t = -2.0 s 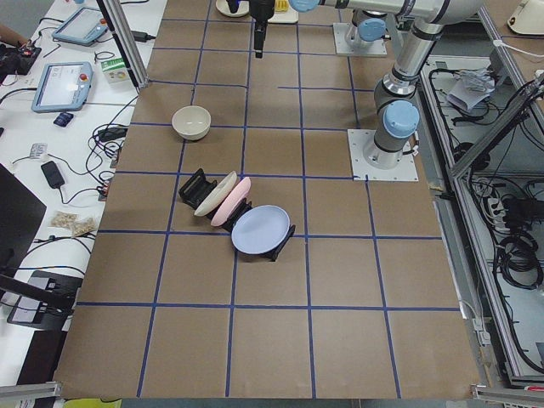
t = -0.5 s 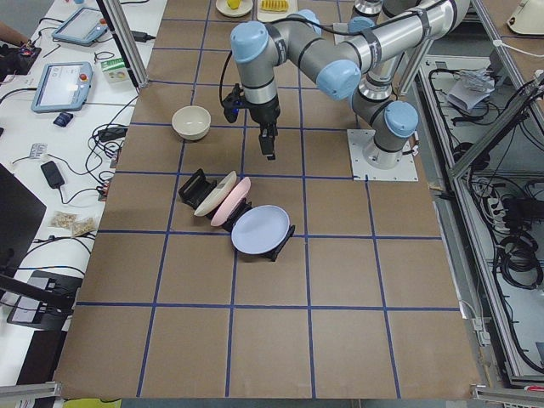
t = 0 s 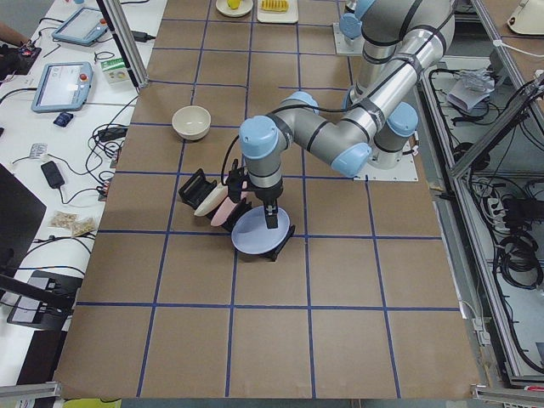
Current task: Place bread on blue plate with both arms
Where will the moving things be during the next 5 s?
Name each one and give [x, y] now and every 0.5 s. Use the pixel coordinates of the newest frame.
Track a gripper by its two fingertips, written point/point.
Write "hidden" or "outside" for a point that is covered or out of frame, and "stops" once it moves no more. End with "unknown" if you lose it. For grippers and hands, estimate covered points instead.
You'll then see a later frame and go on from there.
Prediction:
blue plate: [261, 229] [261, 229] [262, 229] [264, 228] [266, 228] [272, 219] [279, 210] [282, 195] [268, 157] [254, 118] [243, 86]
yellow ridged bread: [275, 4] [275, 4] [275, 4] [275, 4] [275, 4] hidden hidden hidden hidden hidden [260, 10]
right gripper: [272, 228]/[271, 223] [276, 247]/[280, 241] [277, 254]/[282, 249] [276, 254]/[280, 250] [275, 253]/[278, 251] [279, 242]/[283, 240] [285, 230]/[289, 228] [286, 213]/[290, 211] [269, 176]/[273, 174] [251, 139]/[255, 137] [237, 108]/[241, 107]
left gripper: outside outside outside outside [273, 9]/[273, 3] outside outside outside outside outside [256, 13]/[256, 8]

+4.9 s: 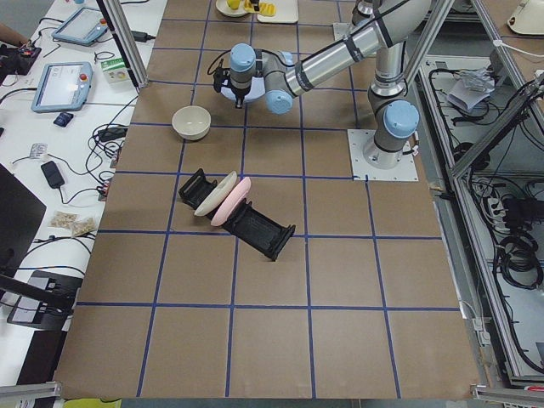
yellow ridged bread: [260, 8] [258, 21] [255, 35] [252, 53] [249, 75] [248, 78] stops
right gripper: [237, 108]/[241, 107] [237, 106]/[241, 104] [238, 103]/[241, 102] [240, 94]/[242, 91] [243, 80]/[244, 75] [249, 75]/[249, 70] [254, 71]/[255, 66] [259, 67]/[259, 63] stops
left gripper: [257, 11]/[257, 5] [254, 25]/[254, 19] [251, 38]/[252, 32] [248, 56]/[249, 50] [245, 78]/[246, 71] [244, 81]/[245, 74] [244, 83]/[244, 75] [243, 84]/[243, 76] outside outside outside

